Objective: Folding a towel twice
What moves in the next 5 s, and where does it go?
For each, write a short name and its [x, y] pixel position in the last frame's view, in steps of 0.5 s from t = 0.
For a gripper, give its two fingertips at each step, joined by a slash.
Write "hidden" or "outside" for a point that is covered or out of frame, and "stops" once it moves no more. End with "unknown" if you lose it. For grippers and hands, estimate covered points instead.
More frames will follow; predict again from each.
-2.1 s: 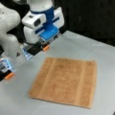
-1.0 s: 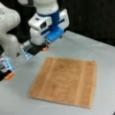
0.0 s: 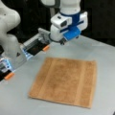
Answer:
gripper: [63, 44]/[76, 38] [74, 44]/[86, 39] [78, 47]/[92, 43] [84, 51]/[97, 48] [88, 55]/[100, 51] [90, 60]/[101, 56] [91, 62]/[101, 58] [90, 63]/[100, 59] [89, 64]/[99, 60] [89, 65]/[99, 61] [90, 65]/[100, 61]

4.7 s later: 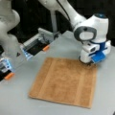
brown towel: [66, 82] [66, 82] [66, 82] [66, 82] [66, 82] [65, 82] [65, 82] [63, 82] [60, 82] [55, 81] [53, 80]
gripper: [90, 65]/[100, 61] [90, 65]/[100, 61] [90, 65]/[98, 61] [93, 64]/[95, 63] [93, 62]/[94, 61] [89, 60]/[90, 59] [84, 60]/[85, 60] [76, 59]/[77, 59] [64, 58]/[65, 58] [54, 52]/[55, 52] [51, 54]/[52, 54]

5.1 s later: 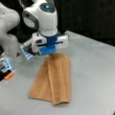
brown towel: [53, 80] [51, 79] [49, 78] [50, 78] [50, 79] stops
gripper: [50, 54]/[51, 54] [45, 53]/[45, 53] [43, 51]/[44, 51] [47, 55]/[48, 55] [45, 54]/[46, 54] [41, 54]/[49, 53] [40, 51]/[53, 49] [50, 50]/[62, 46] [61, 50]/[73, 45] [65, 54]/[76, 50] [64, 55]/[75, 52]

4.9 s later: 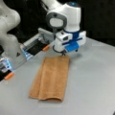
brown towel: [50, 79] [50, 79] [50, 79] [50, 79] [50, 79] [51, 79] [51, 80] [51, 82] [50, 86] [49, 88] [48, 88]
gripper: [65, 55]/[75, 51] [63, 57]/[73, 53] [63, 58]/[72, 55] [62, 60]/[71, 56] [61, 60]/[69, 57] [64, 59]/[66, 59] [64, 57]/[65, 57] [63, 59]/[63, 58] [57, 65]/[57, 64] [48, 72]/[49, 72] [48, 81]/[48, 80]

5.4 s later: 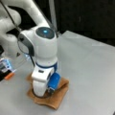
brown towel: [48, 89] [48, 90] [48, 91] [49, 91] [49, 92] stops
gripper: [48, 87]/[48, 86] [50, 94]/[50, 93] [53, 98]/[53, 97] [53, 99]/[54, 98] [53, 101]/[53, 100] [49, 106]/[53, 99] [46, 109]/[55, 96] [43, 107]/[52, 93] [40, 102]/[50, 88] [41, 94]/[52, 81] [47, 82]/[58, 70]

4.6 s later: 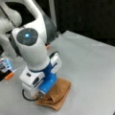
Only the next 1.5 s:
gripper: [42, 91]/[54, 78] [48, 80]/[59, 68] [49, 79]/[60, 67] [50, 75]/[63, 65]

